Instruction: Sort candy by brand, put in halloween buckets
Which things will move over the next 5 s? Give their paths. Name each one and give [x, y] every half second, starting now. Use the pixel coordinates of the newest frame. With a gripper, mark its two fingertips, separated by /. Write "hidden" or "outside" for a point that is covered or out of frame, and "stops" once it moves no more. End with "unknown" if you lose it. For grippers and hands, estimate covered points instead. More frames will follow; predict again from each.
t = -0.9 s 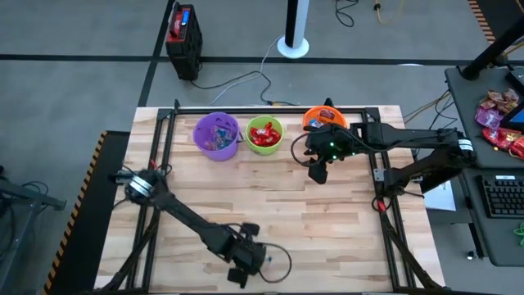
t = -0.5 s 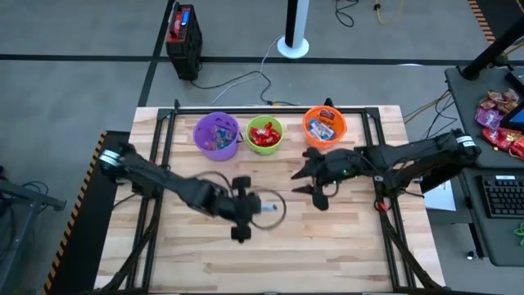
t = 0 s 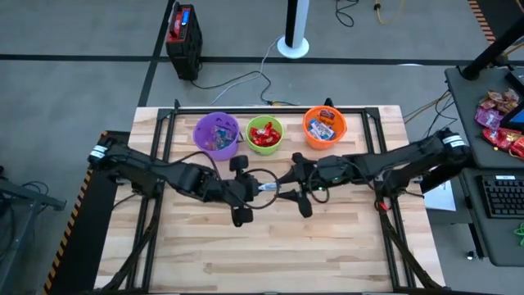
blue and white wrapped candy bar: [268, 187] [268, 186] [316, 125] [323, 129] [322, 129] hidden [322, 129] stops
robot's left gripper: [263, 186]/[263, 187] [264, 186]/[264, 187] [256, 179]/[257, 188] [250, 177]/[251, 186] [248, 185]/[248, 194] [221, 173]/[220, 182] [196, 156]/[196, 164] [195, 163]/[194, 171] [202, 167]/[202, 175] stops
robot's right gripper: [275, 193]/[275, 182] [269, 184]/[269, 183] [285, 155]/[286, 154] [321, 119]/[326, 117] [292, 115]/[299, 107] [285, 135]/[289, 126] [295, 159]/[295, 149] [323, 169]/[319, 159] [339, 173]/[335, 161] [342, 172]/[339, 160] [332, 181]/[329, 170]

